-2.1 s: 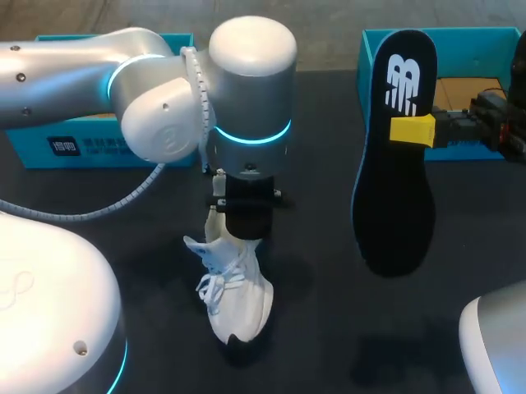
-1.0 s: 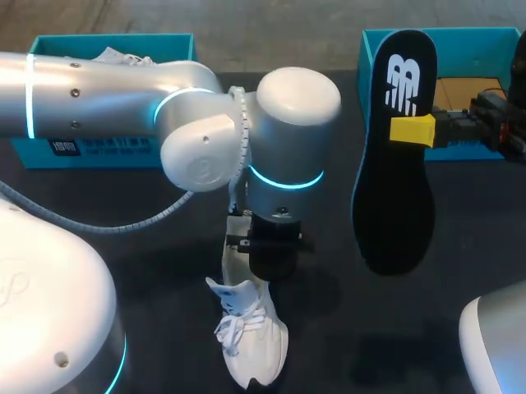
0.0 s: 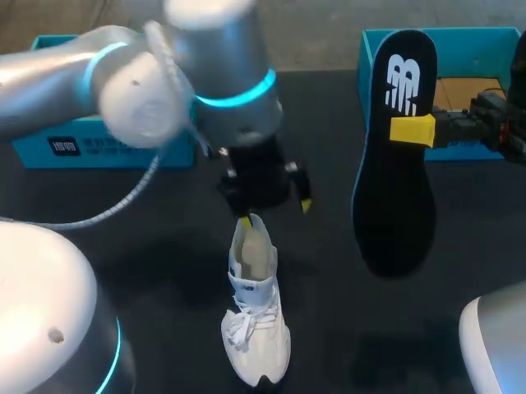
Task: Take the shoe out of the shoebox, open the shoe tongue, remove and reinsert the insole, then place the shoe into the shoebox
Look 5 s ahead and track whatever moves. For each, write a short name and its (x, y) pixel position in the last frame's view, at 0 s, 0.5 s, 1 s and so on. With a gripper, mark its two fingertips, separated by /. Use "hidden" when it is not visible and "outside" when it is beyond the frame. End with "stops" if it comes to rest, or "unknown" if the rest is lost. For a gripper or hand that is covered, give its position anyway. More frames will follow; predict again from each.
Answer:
black and blue insole: (396, 156) (396, 156) (396, 156) (396, 156) (383, 151) (367, 144) (350, 138) (323, 117) (296, 96) (285, 112) (278, 132)
robot's left gripper: (301, 210)/(254, 224) (273, 172)/(229, 197) (253, 171)/(219, 202) (238, 153)/(221, 185) (223, 135)/(225, 170) (225, 122)/(228, 159) stops
robot's right gripper: (391, 130)/(390, 130) (391, 130)/(390, 130) (391, 130)/(390, 130) (391, 130)/(390, 130) (391, 130)/(390, 130) (379, 135)/(378, 134) (341, 108)/(341, 108) (305, 83)/(304, 83) (277, 60)/(277, 60) (281, 74)/(281, 75) (269, 98)/(269, 98)

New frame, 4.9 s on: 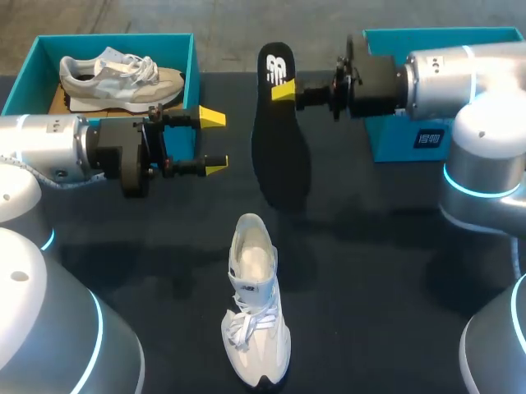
black and blue insole: (279, 131) (272, 134) (274, 133) (274, 133) (274, 132) (269, 132) (256, 134) (244, 135) (230, 128) (221, 122) (218, 120)
robot's left gripper: (225, 122)/(227, 159) (224, 122)/(227, 159) (238, 121)/(241, 158) (259, 127)/(260, 148) (266, 127)/(266, 141) (272, 132)/(272, 134) (268, 129)/(268, 131) (242, 128)/(242, 132) (226, 123)/(227, 126) (217, 120)/(218, 123) (214, 119)/(214, 122)
robot's right gripper: (272, 96)/(272, 97) (263, 99)/(263, 100) (263, 97)/(263, 98) (263, 97)/(263, 98) (263, 97)/(263, 98) (263, 96)/(263, 97) (263, 89)/(265, 107) (277, 91)/(280, 121) (283, 96)/(284, 124) (286, 96)/(288, 123) (287, 96)/(289, 123)

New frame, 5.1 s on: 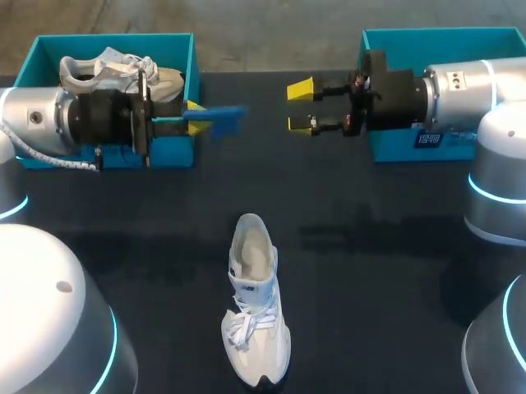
black and blue insole: (218, 119) (211, 90) (209, 103) (207, 112) (206, 128) (210, 140) (215, 148) (217, 149) (220, 151) stops
robot's left gripper: (212, 114)/(212, 118) (209, 95)/(209, 98) (207, 107)/(207, 108) (205, 108)/(205, 108) (198, 111)/(198, 109) (208, 123)/(207, 120) (213, 129)/(212, 127) (218, 130)/(217, 127) stops
robot's right gripper: (287, 96)/(289, 123) (287, 96)/(289, 123) (287, 96)/(289, 123) (287, 96)/(289, 123) (287, 96)/(289, 123) (287, 96)/(289, 123) (287, 96)/(289, 123) (283, 95)/(288, 119) (262, 55)/(286, 80) (232, 37)/(276, 60) (192, 46)/(251, 56)

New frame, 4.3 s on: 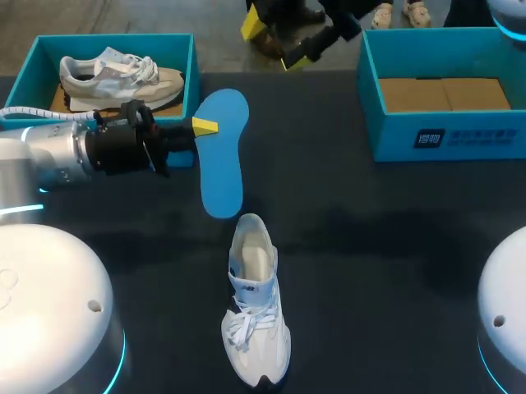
robot's right gripper: (245, 39)/(281, 64) (206, 40)/(261, 55) (171, 52)/(235, 56) (151, 66)/(217, 58) (139, 65)/(205, 53) (171, 57)/(237, 53) (202, 61)/(264, 66) (224, 68)/(279, 82) (241, 77)/(285, 99) (254, 82)/(282, 114) (267, 91)/(279, 128)

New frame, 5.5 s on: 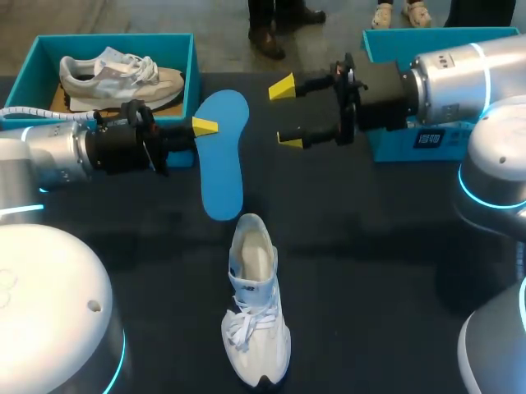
black and blue insole: (221, 152) (219, 140) (211, 124) (206, 97) (204, 88) (203, 95) (204, 106) (205, 113) (209, 114) (218, 117) (218, 119)
robot's left gripper: (218, 130)/(217, 127) (215, 120)/(214, 118) (207, 116)/(206, 115) (204, 98)/(204, 99) (203, 98)/(203, 100) (203, 101)/(203, 104) (203, 104)/(203, 107) (200, 108)/(201, 111) (208, 111)/(208, 113) (215, 116)/(216, 118) (215, 117)/(215, 119)
robot's right gripper: (269, 97)/(277, 136) (271, 98)/(279, 136) (270, 97)/(278, 136) (271, 97)/(279, 136) (271, 97)/(279, 136) (271, 97)/(278, 136) (270, 97)/(278, 136) (270, 97)/(278, 136) (270, 97)/(278, 136) (270, 97)/(278, 136) (257, 106)/(267, 142)

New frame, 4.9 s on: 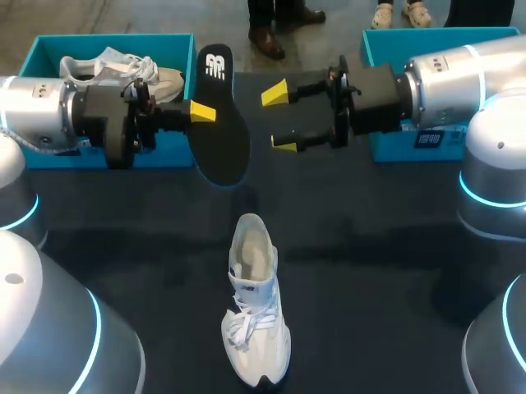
black and blue insole: (218, 119) (221, 120) (226, 117) (230, 118) (230, 119) (229, 118) (229, 119) (230, 120) (233, 118) (236, 116) (242, 113)
robot's left gripper: (215, 117)/(215, 119) (217, 116)/(218, 118) (223, 113)/(223, 115) (226, 113)/(226, 115) (227, 115)/(227, 117) (226, 114)/(226, 117) (225, 114)/(226, 116) (226, 116)/(227, 118) (227, 119)/(228, 121) (227, 116)/(227, 127) (200, 114)/(199, 155)
robot's right gripper: (262, 103)/(271, 140) (241, 115)/(252, 147) (231, 122)/(237, 138) (221, 131)/(228, 145) (221, 130)/(226, 142) (222, 131)/(226, 139) (228, 131)/(231, 140) (227, 135)/(229, 141) (227, 137)/(228, 141) (228, 136)/(228, 137) (239, 132)/(240, 133)

